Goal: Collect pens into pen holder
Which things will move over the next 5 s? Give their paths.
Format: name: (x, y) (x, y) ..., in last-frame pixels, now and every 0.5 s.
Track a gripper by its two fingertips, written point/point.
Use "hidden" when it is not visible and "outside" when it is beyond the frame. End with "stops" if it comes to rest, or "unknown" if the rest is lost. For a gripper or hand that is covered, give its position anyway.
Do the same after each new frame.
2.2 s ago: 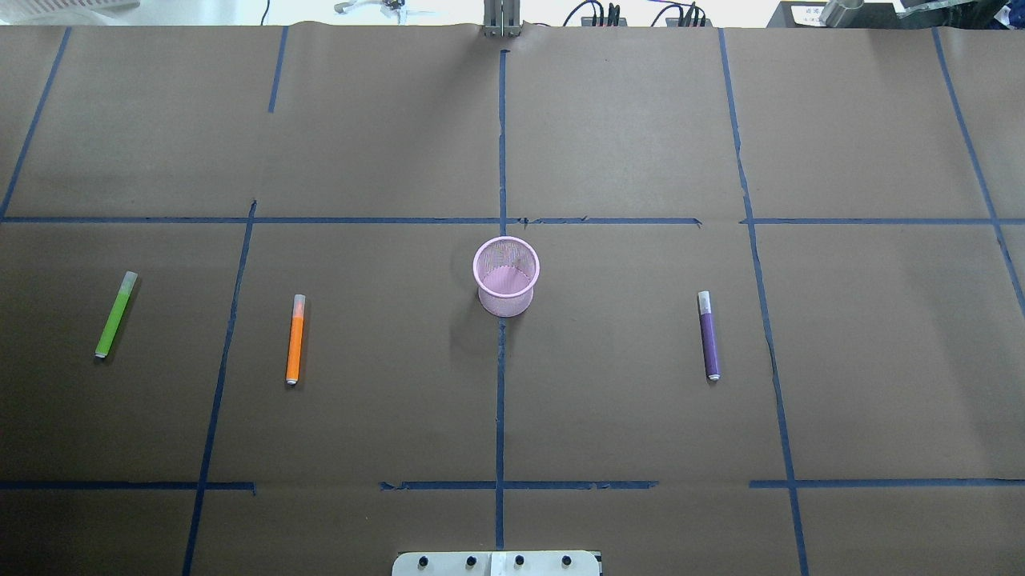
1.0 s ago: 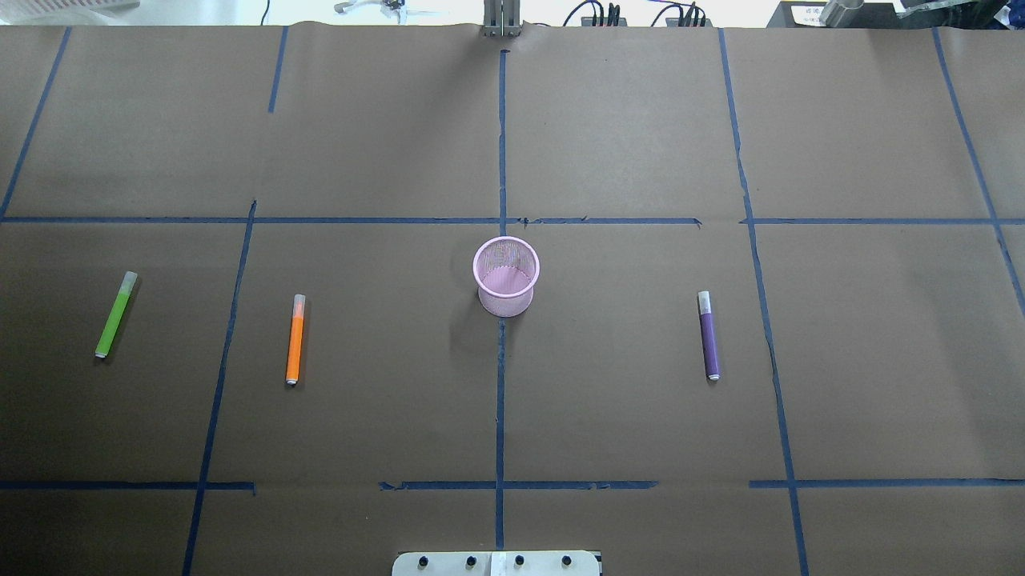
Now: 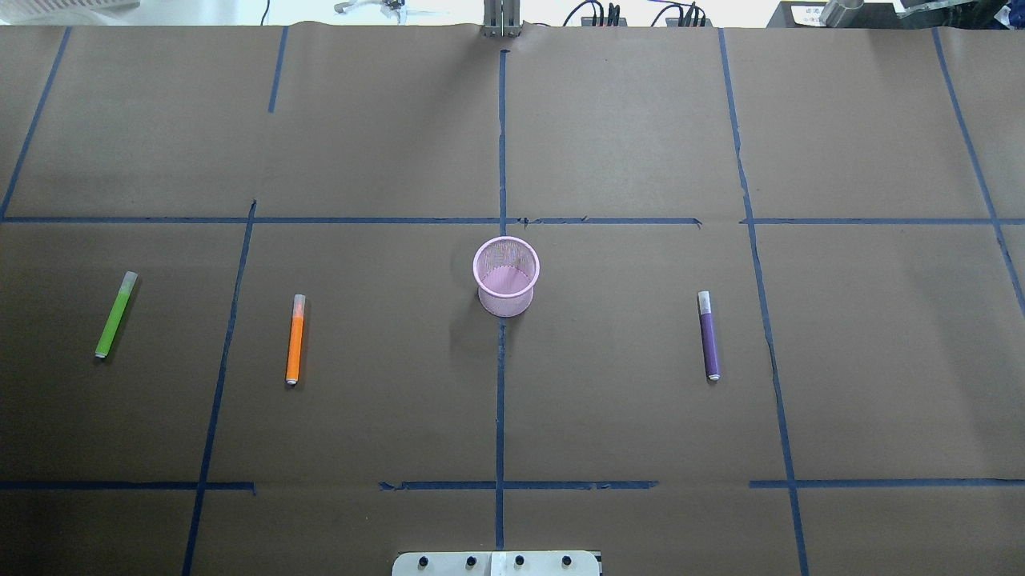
robot's left gripper: outside outside outside/(42, 274) (53, 263)/(104, 278) (67, 269)/(118, 283) (79, 281)/(125, 292) (90, 287)/(135, 297) (98, 294)/(140, 304) (107, 297)/(137, 305) (111, 301)/(134, 307) (118, 303)/(129, 306)

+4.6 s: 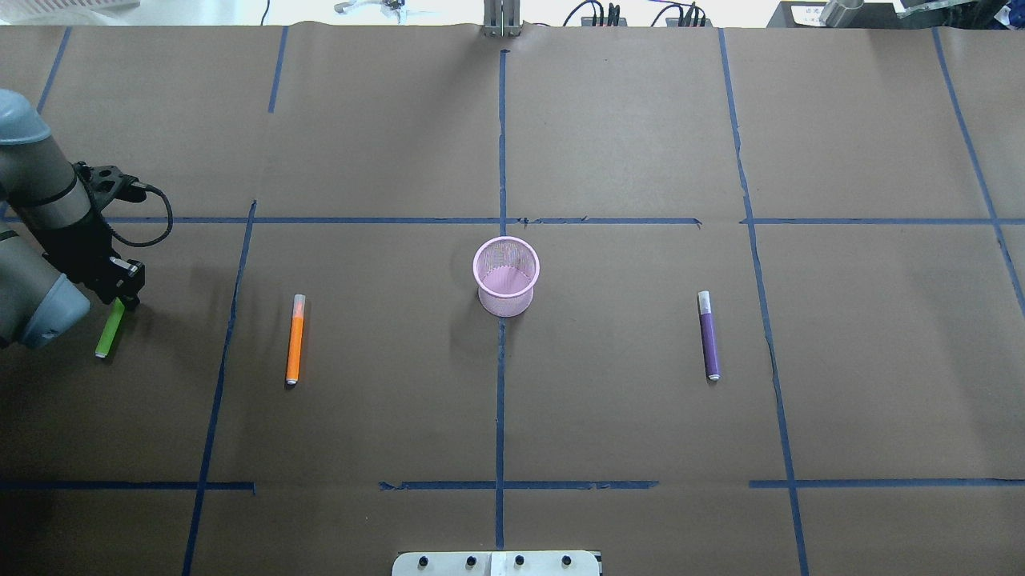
green pen: (115, 315) (120, 311) (180, 262) (241, 213) hidden hidden hidden (515, 235) (508, 251) hidden (516, 269)
robot's left gripper: (113, 302)/(132, 307) (124, 299)/(133, 302) (181, 251)/(190, 255) (262, 196)/(271, 202) (388, 184)/(397, 192) (491, 200)/(501, 208) (521, 200)/(531, 207) (506, 222)/(516, 229) (498, 238)/(518, 252) (472, 219)/(526, 250) (418, 185)/(478, 206)

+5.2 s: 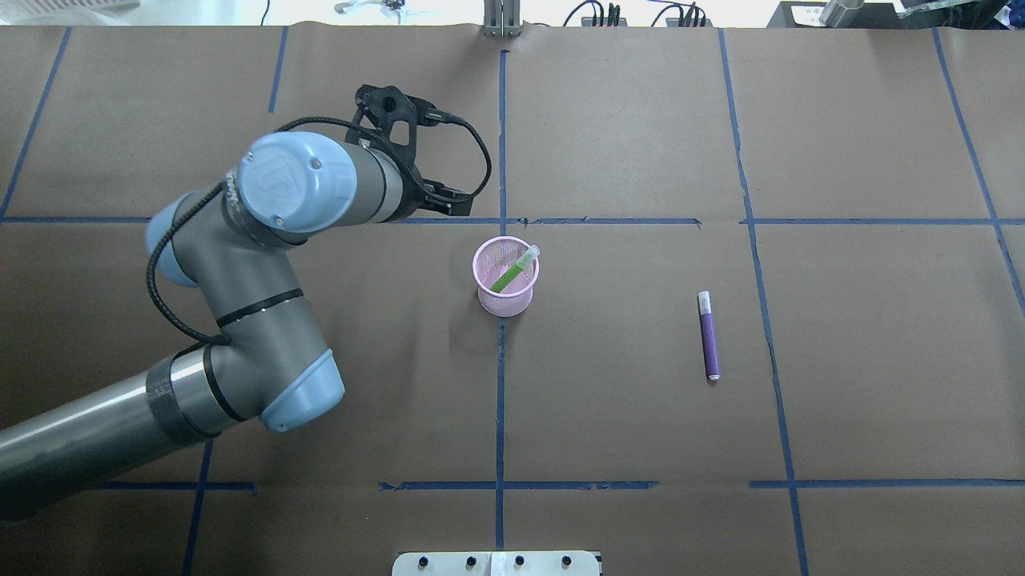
yellow pen: hidden hidden hidden hidden hidden hidden hidden hidden hidden (900, 171) (716, 143)
robot's left gripper: (400, 181)/(459, 198) (384, 174)/(445, 185) (382, 172)/(444, 182) (380, 173)/(442, 181) (380, 174)/(442, 181) (379, 173)/(441, 180) (379, 173)/(441, 180) (380, 172)/(442, 179) (377, 173)/(438, 181) (370, 177)/(430, 185) (360, 183)/(420, 192)
robot's right gripper: outside outside outside outside outside outside outside outside outside (888, 164)/(896, 160) (691, 135)/(701, 134)

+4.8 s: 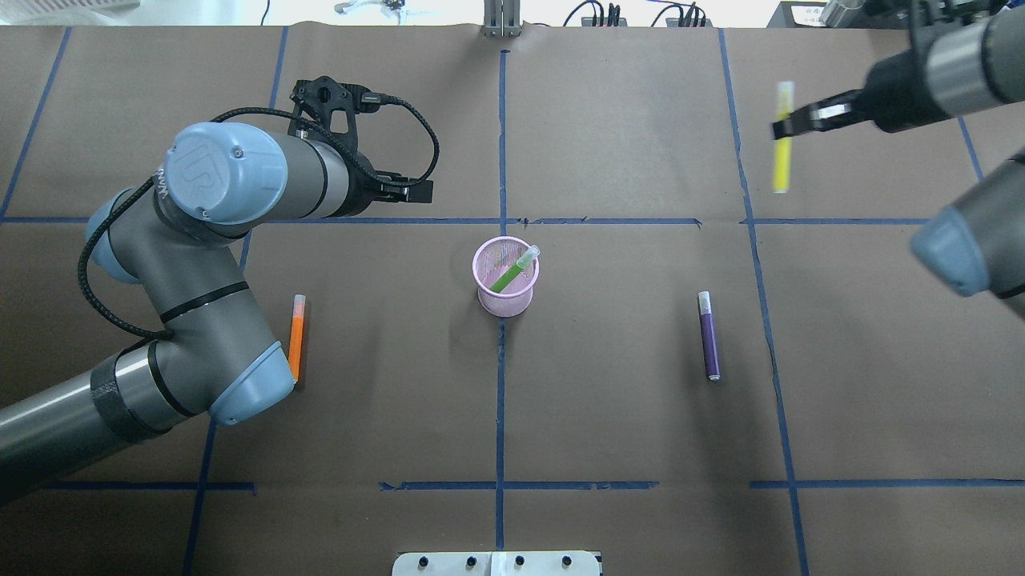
yellow pen: (783, 138) (595, 153) (524, 178) (493, 211) (489, 246) (497, 266) stops
robot's left gripper: (362, 182)/(423, 190) (357, 185)/(417, 193) (350, 189)/(409, 197) (349, 189)/(408, 197) (349, 189)/(408, 197) (331, 218)/(388, 225) (294, 291)/(354, 296) (268, 315)/(332, 321) (254, 310)/(314, 317) (265, 313)/(319, 317) (281, 314)/(317, 316)
robot's right gripper: (764, 135)/(773, 133) (585, 147)/(596, 146) (505, 171)/(517, 170) (480, 207)/(491, 205) (482, 241)/(494, 238) (473, 242)/(517, 232) (523, 184)/(589, 177) (610, 155)/(674, 156) (651, 178)/(714, 180) stops

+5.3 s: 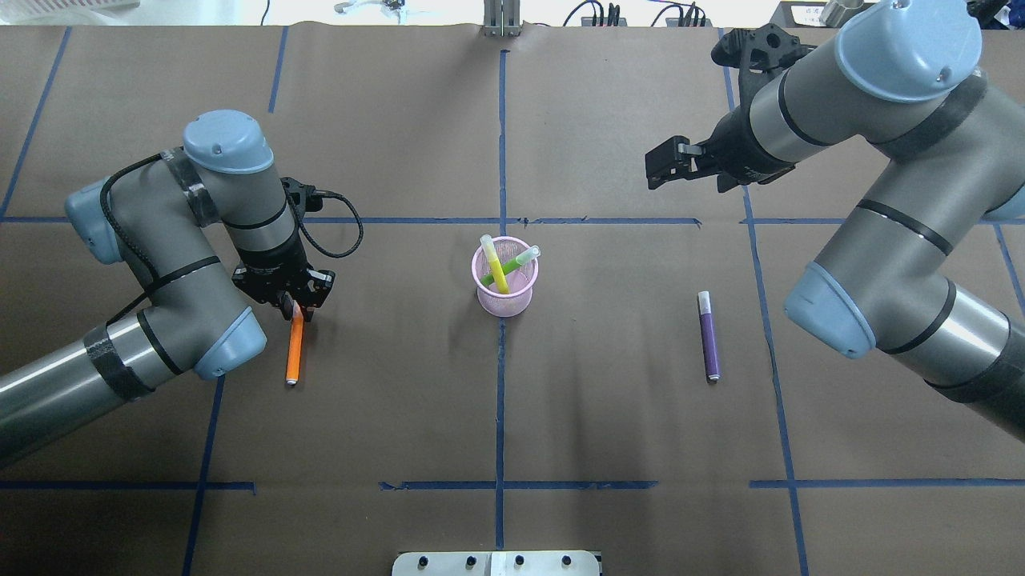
orange pen: (296, 339) (295, 338) (331, 315) (400, 246) (461, 199) (488, 204) (494, 227) (496, 247) (489, 260) stops
robot's left gripper: (290, 316)/(310, 317) (295, 316)/(306, 317) (328, 293)/(338, 294) (398, 218)/(408, 220) (457, 170)/(467, 173) (487, 177)/(499, 180) (492, 203)/(504, 208) (492, 221)/(505, 225) (485, 233)/(500, 238) (464, 229)/(512, 247) (465, 201)/(516, 224)

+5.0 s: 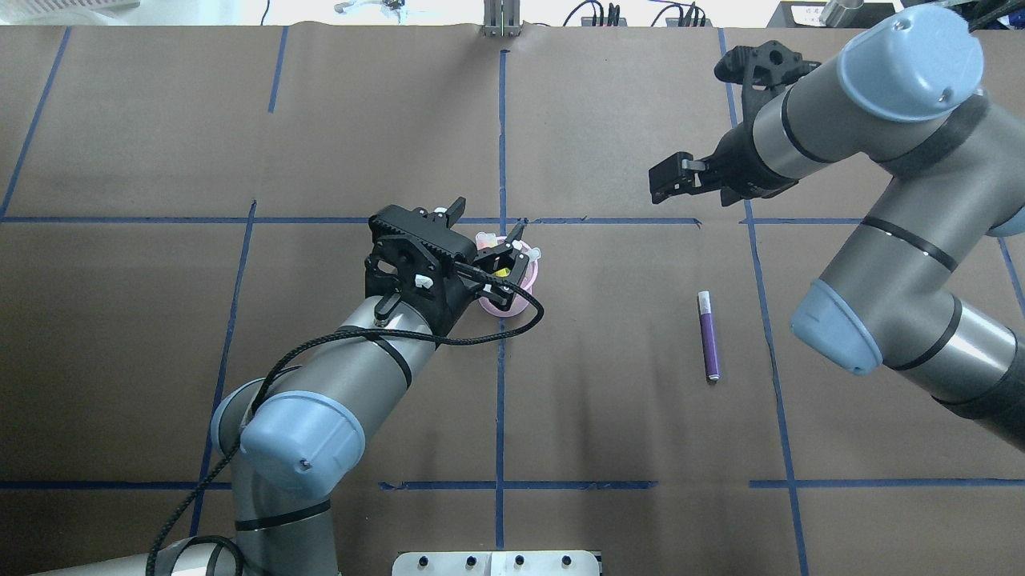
purple pen: (708, 336) (708, 336) (708, 336) (708, 336) (708, 336) (708, 336) (708, 336) (704, 334) (682, 324) (621, 255) (554, 208)
robot's left gripper: (465, 202)/(517, 225) (444, 186)/(493, 207) (393, 161)/(447, 182) (323, 151)/(385, 159) (298, 153)/(360, 155) (298, 153)/(360, 153) (297, 152)/(359, 150) (296, 149)/(358, 147) (295, 146)/(357, 144) (291, 139)/(354, 137) (290, 136)/(353, 135)
robot's right gripper: (655, 201)/(718, 204) (648, 247)/(709, 250) (644, 279)/(703, 284) (657, 302)/(714, 305) (674, 306)/(729, 308) (685, 316)/(720, 318) (695, 322)/(718, 323) (699, 324)/(710, 325) (676, 311)/(687, 311) (613, 237)/(625, 238) (548, 196)/(561, 196)

